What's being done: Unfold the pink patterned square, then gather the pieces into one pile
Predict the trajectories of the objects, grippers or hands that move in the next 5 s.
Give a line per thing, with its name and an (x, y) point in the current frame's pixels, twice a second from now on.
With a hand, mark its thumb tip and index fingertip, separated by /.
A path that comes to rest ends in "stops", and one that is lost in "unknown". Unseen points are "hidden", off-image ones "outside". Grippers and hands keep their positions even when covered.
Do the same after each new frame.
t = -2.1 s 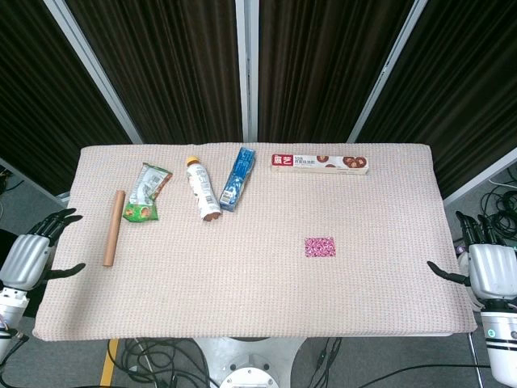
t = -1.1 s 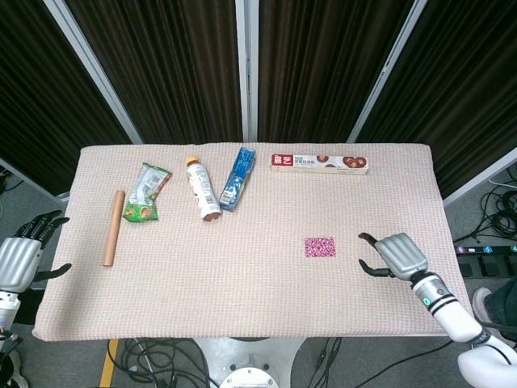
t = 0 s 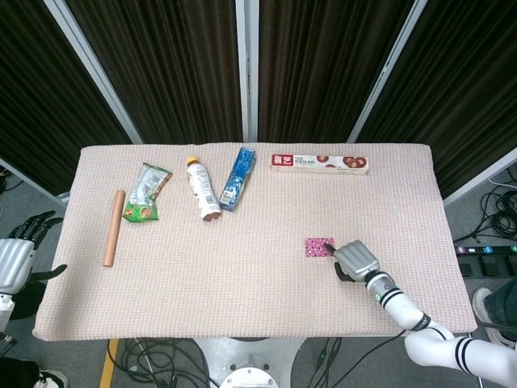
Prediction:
pink patterned card: (320, 247) (320, 247) (320, 247) (320, 247) (325, 247) (338, 247) (350, 247) (350, 247) (350, 247) (352, 247) (355, 247)
right robot hand: (336, 263)/(324, 244) (330, 261)/(318, 244) (335, 259)/(325, 242) (327, 259)/(315, 244) (332, 260)/(320, 244) (346, 260)/(335, 245) (359, 259)/(351, 244) (356, 259)/(348, 244) (343, 259)/(334, 246) (347, 259)/(338, 245) (349, 257)/(338, 242)

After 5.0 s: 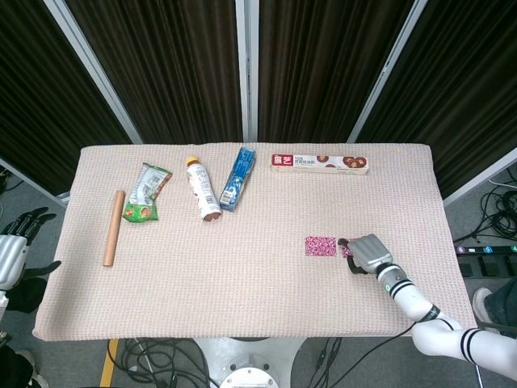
pink patterned card: (321, 246) (321, 246) (320, 242) (320, 234) (320, 227) (321, 223) stops
left robot hand: (61, 262)/(57, 215) (55, 261)/(49, 214) (53, 260)/(47, 213) (51, 259)/(44, 212) (48, 258)/(41, 212) (47, 258)/(39, 211) (46, 257)/(38, 210) (46, 258)/(36, 211) (43, 258)/(33, 211) stops
right robot hand: (349, 257)/(338, 242) (336, 259)/(326, 247) (332, 256)/(324, 242) (332, 249)/(324, 235) (332, 242)/(324, 229) (332, 237)/(324, 223) (331, 233)/(324, 218) (332, 256)/(326, 234) (329, 257)/(323, 234) stops

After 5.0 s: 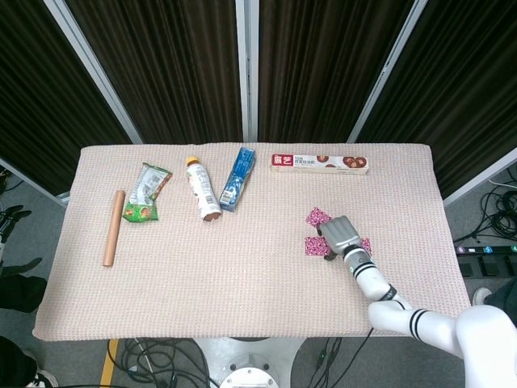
pink patterned card: (320, 247) (320, 247) (320, 245) (343, 241) (358, 243) (356, 248) stops
right robot hand: (325, 258)/(319, 234) (325, 258)/(318, 235) (327, 255)/(319, 234) (352, 253)/(344, 230) (366, 255)/(359, 231) (362, 260)/(356, 237) (361, 259)/(354, 236) (357, 254)/(353, 230) (345, 237)/(349, 215) (328, 226)/(346, 214) (318, 225)/(340, 214)

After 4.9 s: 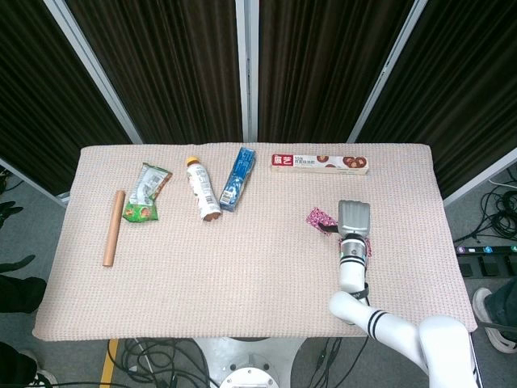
pink patterned card: (322, 221) (322, 221) (322, 221) (322, 221) (321, 221) (321, 222) (323, 223) (322, 221) (325, 226) (353, 242) (354, 247)
right robot hand: (318, 224)/(341, 213) (316, 228)/(338, 216) (314, 229)/(335, 215) (314, 230)/(332, 214) (315, 231)/(330, 214) (318, 233)/(327, 214) (322, 233)/(325, 214) (321, 232)/(323, 211) (326, 236)/(326, 215) (359, 254)/(355, 231) (362, 258)/(360, 237)

